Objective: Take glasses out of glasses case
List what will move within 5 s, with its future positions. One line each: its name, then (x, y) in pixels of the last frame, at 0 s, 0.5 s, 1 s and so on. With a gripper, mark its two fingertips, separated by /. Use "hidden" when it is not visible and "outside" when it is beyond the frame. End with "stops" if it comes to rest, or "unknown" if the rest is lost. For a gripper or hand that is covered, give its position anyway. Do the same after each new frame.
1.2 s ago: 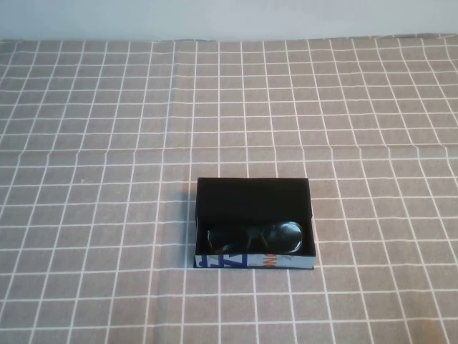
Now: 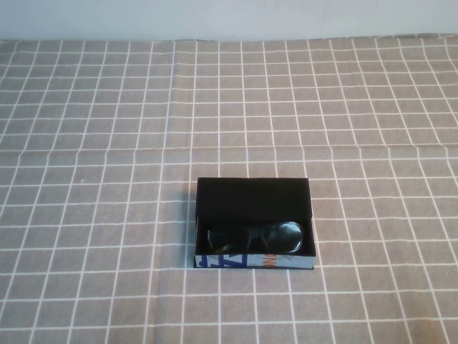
black glasses: (255, 238) (255, 238) (255, 238) (255, 238) (255, 238) (255, 239) (256, 241) (256, 245) (257, 246) (256, 219) (312, 197)
robot's right gripper: outside outside outside outside outside (362, 137)/(362, 137) (277, 210)/(278, 205) (268, 242)/(268, 218) (255, 250)/(256, 227) (250, 229)/(250, 225) (276, 167)/(279, 164)

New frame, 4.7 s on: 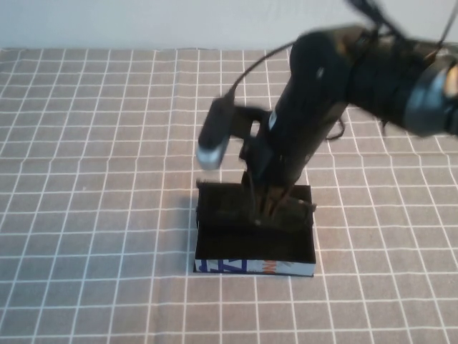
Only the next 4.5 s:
black glasses: (256, 206) (350, 191) (372, 232) (371, 246) stops
robot's right gripper: (249, 205)/(250, 201) (330, 173)/(334, 172) (379, 231)/(383, 231) (363, 241)/(375, 241) (376, 176)/(406, 176) (440, 203)/outside outside outside outside outside

